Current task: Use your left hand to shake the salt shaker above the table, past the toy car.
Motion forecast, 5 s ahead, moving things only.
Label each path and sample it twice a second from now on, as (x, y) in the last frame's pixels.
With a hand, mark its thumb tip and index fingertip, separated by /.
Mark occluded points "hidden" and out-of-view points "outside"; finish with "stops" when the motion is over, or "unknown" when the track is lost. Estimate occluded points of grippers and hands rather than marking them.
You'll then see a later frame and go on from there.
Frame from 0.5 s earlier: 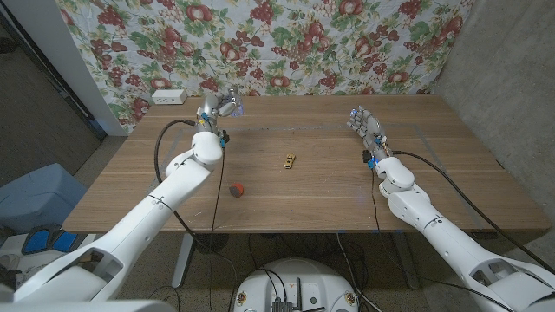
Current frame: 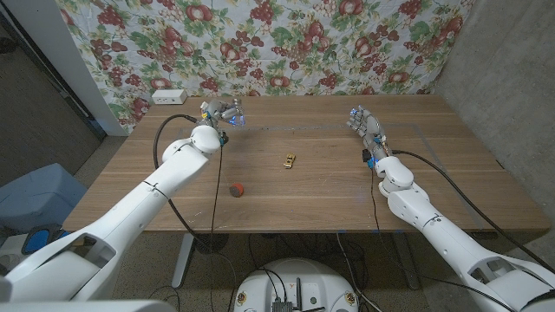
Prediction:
clear glass salt shaker: (238, 113) (236, 106) (234, 99) (231, 94) (231, 96) (232, 100) (233, 106) (234, 112) (230, 114) (224, 112) (220, 114)
left robot hand: (238, 110)/(234, 104) (236, 105)/(232, 97) (234, 99)/(230, 91) (232, 96)/(227, 86) (231, 98)/(226, 88) (232, 102)/(228, 92) (233, 107)/(230, 98) (234, 112)/(231, 105) (230, 114)/(227, 106) (224, 115)/(222, 105) (221, 117)/(218, 107)

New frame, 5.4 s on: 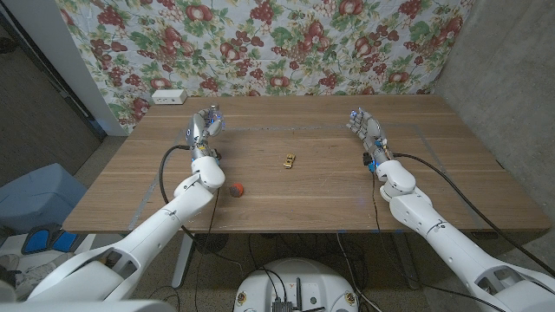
clear glass salt shaker: (217, 118) (215, 123) (215, 127) (216, 131) (217, 133) stops
left robot hand: (219, 122)/(214, 111) (218, 127)/(212, 116) (219, 130)/(213, 120) (219, 134)/(214, 123) (220, 135)/(215, 125) (223, 135)/(216, 125) (225, 132)/(214, 123) (227, 127)/(209, 117) (229, 119)/(205, 106) (230, 110)/(206, 98) (232, 103)/(212, 94)

